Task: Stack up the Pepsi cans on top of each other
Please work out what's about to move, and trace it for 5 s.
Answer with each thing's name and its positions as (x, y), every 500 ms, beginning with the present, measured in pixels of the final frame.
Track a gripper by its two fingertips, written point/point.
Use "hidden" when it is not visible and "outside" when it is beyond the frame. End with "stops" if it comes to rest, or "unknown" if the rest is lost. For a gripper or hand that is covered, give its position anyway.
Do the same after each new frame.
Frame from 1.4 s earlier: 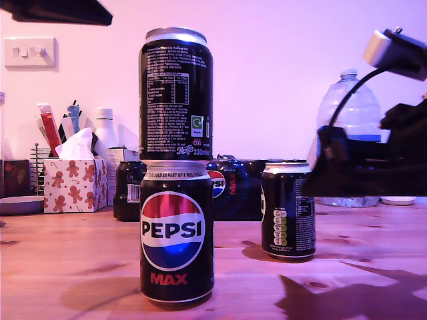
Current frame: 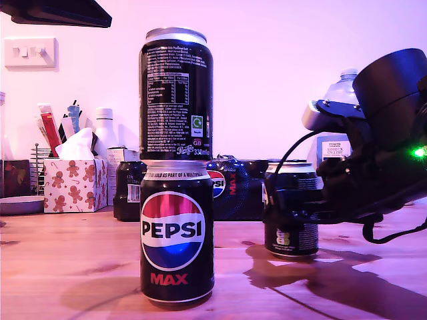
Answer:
black Pepsi Max can: (292, 211) (292, 210) (294, 200) (296, 176) (298, 151) (303, 121) (285, 52) (268, 16) (247, 2) hidden (199, 0)
left gripper: (110, 25)/(111, 19) (110, 28)/(111, 22) (104, 27)/(106, 21) (90, 21)/(92, 14) (77, 15)/(79, 7) (53, 40)/(56, 33) (51, 61)/(55, 48) stops
right gripper: (263, 221)/(275, 203) (264, 220)/(276, 203) (264, 212)/(276, 195) (263, 191)/(277, 175) (262, 171)/(277, 156) (272, 137)/(284, 128) (256, 58)/(275, 67) (237, 14)/(260, 33) outside outside outside

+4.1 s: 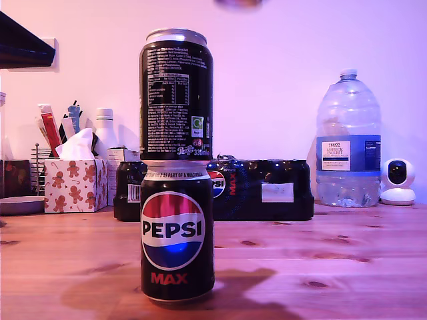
black Pepsi Max can: (243, 0) hidden (199, 0) (193, 0) (186, 0) (179, 0) (175, 0) (175, 0) (176, 0) stops

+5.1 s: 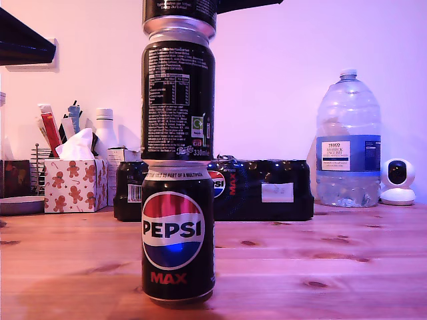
left gripper: (51, 61)/(56, 46) (52, 61)/(57, 46) (52, 61)/(56, 46) (52, 61)/(56, 46) (51, 61)/(56, 46) (51, 61)/(56, 46) (52, 59)/(56, 43) (55, 45)/(58, 30) (56, 37)/(59, 22) (47, 50)/(50, 37) (37, 60)/(40, 49)
right gripper: (163, 0)/(189, 14) (160, 0)/(197, 5) outside outside outside outside outside outside outside outside (367, 0)/(366, 2)

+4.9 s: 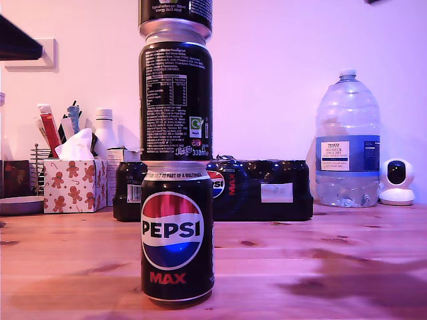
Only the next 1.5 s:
left gripper: (39, 59)/(43, 47) (28, 67)/(31, 57) (16, 75)/(19, 67) (7, 82)/(9, 75)

